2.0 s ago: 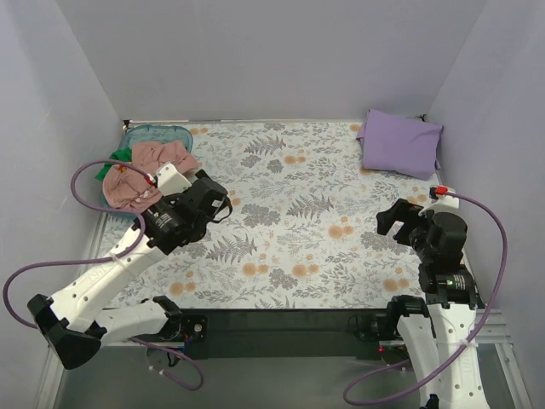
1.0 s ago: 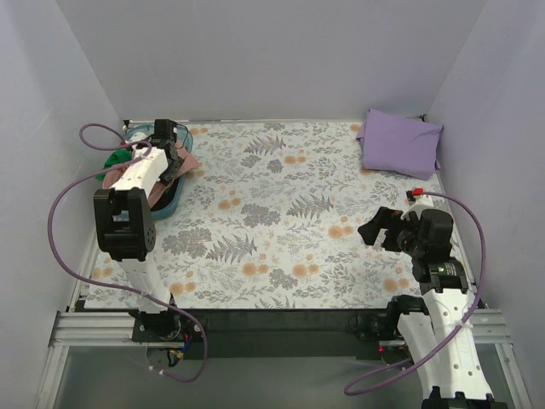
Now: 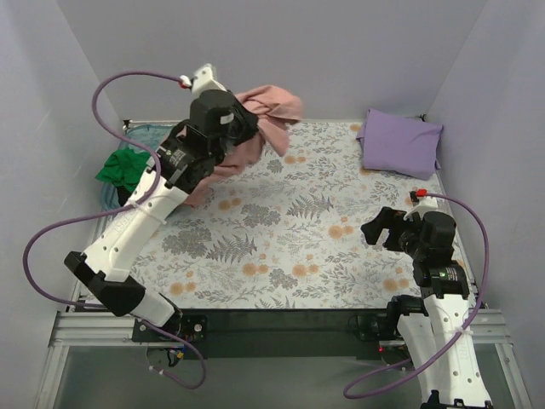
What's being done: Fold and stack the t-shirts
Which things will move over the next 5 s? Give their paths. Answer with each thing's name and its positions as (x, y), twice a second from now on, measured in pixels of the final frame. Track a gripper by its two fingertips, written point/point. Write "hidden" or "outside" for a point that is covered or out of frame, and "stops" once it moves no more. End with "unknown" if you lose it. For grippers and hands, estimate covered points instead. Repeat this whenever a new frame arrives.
pink t-shirt: (241, 141) (316, 215) (295, 231) (295, 232) (295, 232) (295, 225) (306, 210) (302, 230) (292, 240) (290, 227) (290, 227)
robot's left gripper: (252, 116)/(254, 115) (267, 174)/(269, 174) (201, 229)/(221, 212) (230, 224)/(253, 211) (248, 217)/(249, 217) (232, 192)/(234, 192) (151, 170)/(151, 170) (152, 146)/(153, 145) (197, 184)/(216, 168) (193, 204)/(214, 186) (188, 228)/(208, 207)
robot's right gripper: (362, 226)/(388, 229) (364, 225)/(391, 229) (350, 228)/(375, 232) (344, 211)/(369, 218) (346, 207)/(351, 208) (357, 180)/(357, 180) (467, 159)/(467, 159) (456, 123)/(456, 123) (343, 150)/(370, 150) (345, 173)/(372, 174) (348, 201)/(375, 205)

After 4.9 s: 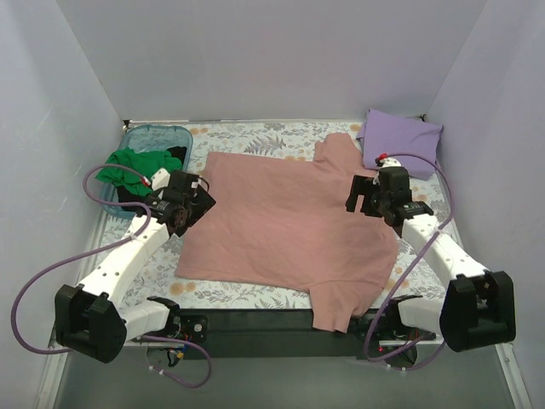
pink t-shirt: (290, 227) (290, 227) (291, 226) (294, 219) (294, 219) (294, 219) (294, 219) (294, 218) (294, 214) (293, 205) (292, 199)
robot's left gripper: (188, 223)/(209, 204) (187, 243)/(205, 221) (179, 267)/(195, 243) (174, 284)/(192, 260) (183, 282)/(191, 270) (187, 272)/(187, 271) (189, 266)/(190, 265) (191, 268)/(192, 267) (191, 264)/(192, 263) (196, 244)/(197, 242) (195, 228)/(195, 227)
robot's right gripper: (347, 203)/(374, 206) (340, 177)/(366, 180) (327, 160)/(350, 163) (323, 152)/(345, 154) (325, 153)/(350, 154) (314, 235)/(342, 228) (323, 307)/(350, 296) (342, 315)/(354, 311) (348, 291)/(348, 291) (357, 241)/(357, 241) (360, 211)/(360, 211)

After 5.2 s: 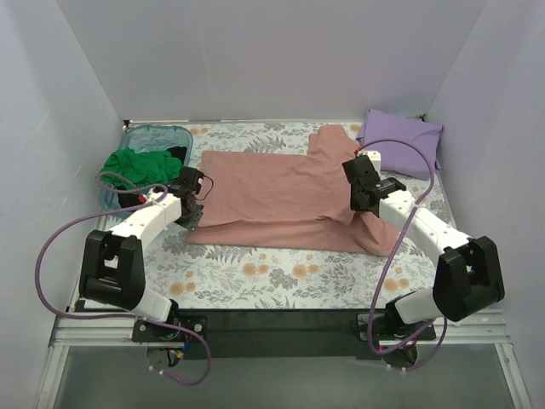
pink t-shirt: (292, 198) (292, 198) (292, 198) (292, 198) (292, 198) (292, 198) (291, 205) (289, 223) (289, 232) stops
robot's left gripper: (193, 224)/(194, 223) (194, 220)/(202, 206) (203, 216)/(218, 192) (206, 236)/(225, 213) (207, 241)/(226, 219) (206, 233)/(225, 211) (212, 234)/(229, 212) (200, 270)/(216, 244) (193, 235)/(211, 210) (201, 192)/(217, 173) (198, 197)/(209, 182)
robot's right gripper: (364, 204)/(364, 204) (351, 198)/(368, 196) (331, 208)/(357, 208) (319, 222)/(344, 224) (305, 188)/(328, 190) (322, 192)/(347, 193) (339, 234)/(366, 238) (342, 257)/(366, 266) (343, 221)/(369, 228) (336, 198)/(364, 201) (338, 200)/(366, 202)

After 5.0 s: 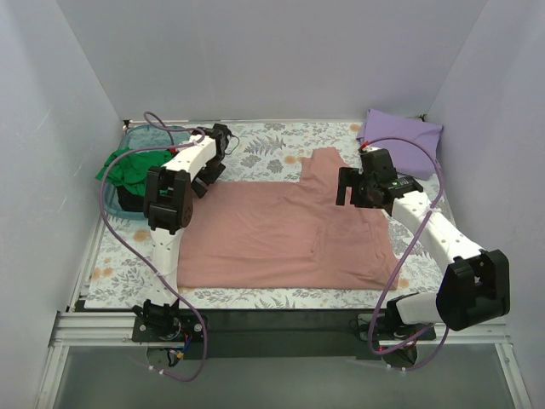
pink t-shirt: (289, 232) (289, 232) (289, 232) (289, 233) (289, 233) (289, 233) (289, 233) (288, 235) (287, 243) (286, 247) (285, 241)
robot's left gripper: (199, 197)/(211, 182) (197, 193)/(204, 183) (198, 194)/(199, 193) (197, 197)/(198, 197) (197, 197)/(198, 197) (198, 197)/(198, 196) (198, 196)/(199, 196) (198, 205)/(199, 204) (196, 217)/(197, 215) (193, 216)/(194, 215) (194, 186)/(195, 185)
robot's right gripper: (338, 200)/(366, 202) (339, 202)/(368, 204) (332, 170)/(360, 171) (314, 147)/(338, 146) (312, 151)/(326, 151) (321, 151)/(323, 151) (330, 154)/(330, 154) (336, 173)/(336, 173) (342, 190)/(342, 190) (350, 196)/(350, 196) (351, 180)/(351, 180)

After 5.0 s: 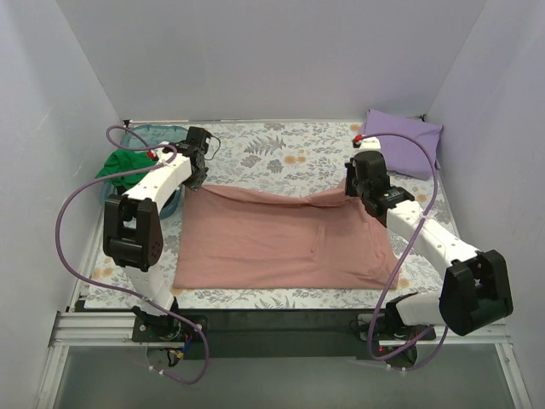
pink t-shirt: (284, 240) (286, 248) (286, 249) (286, 250) stops
robot's left gripper: (194, 186)/(195, 185) (190, 217)/(191, 216) (190, 234)/(193, 231) (185, 241)/(203, 219) (201, 241)/(220, 221) (200, 242)/(217, 221) (197, 247)/(215, 226) (195, 252)/(213, 230) stops
robot's right gripper: (351, 180)/(351, 180) (352, 201)/(352, 201) (352, 235)/(355, 236) (335, 245)/(359, 246) (324, 236)/(349, 239) (353, 249)/(379, 260) (327, 240)/(353, 243) (321, 236)/(342, 237) (329, 242)/(330, 242) (327, 255)/(327, 255) (319, 267)/(325, 266)

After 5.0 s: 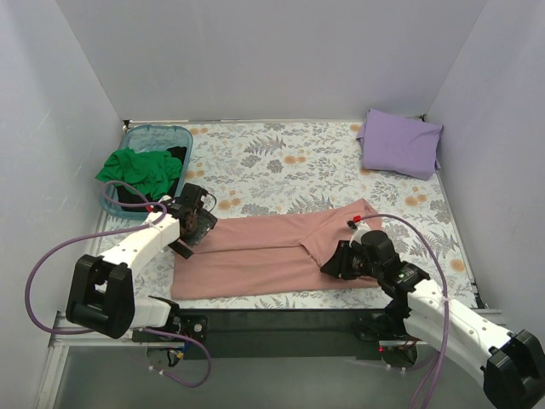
pink t-shirt: (284, 253) (284, 253) (284, 253) (284, 253) (284, 253) (282, 254) (278, 255) (278, 256) (271, 251) (258, 235) (255, 224)
robot's left gripper: (192, 252)/(210, 229) (192, 251)/(211, 228) (193, 252)/(211, 228) (193, 250)/(211, 226) (193, 249)/(212, 226) (193, 249)/(212, 225) (193, 249)/(213, 225) (195, 249)/(215, 226) (203, 249)/(223, 227) (208, 254)/(230, 233) (230, 261)/(252, 241)
robot's right gripper: (320, 268)/(325, 268) (311, 249)/(334, 249) (297, 257)/(317, 255) (289, 279)/(306, 270) (300, 255)/(323, 250) (294, 259)/(316, 254) (284, 272)/(302, 264) (310, 258)/(335, 258) (323, 247)/(348, 251) (290, 204)/(310, 205) (260, 165)/(276, 165)

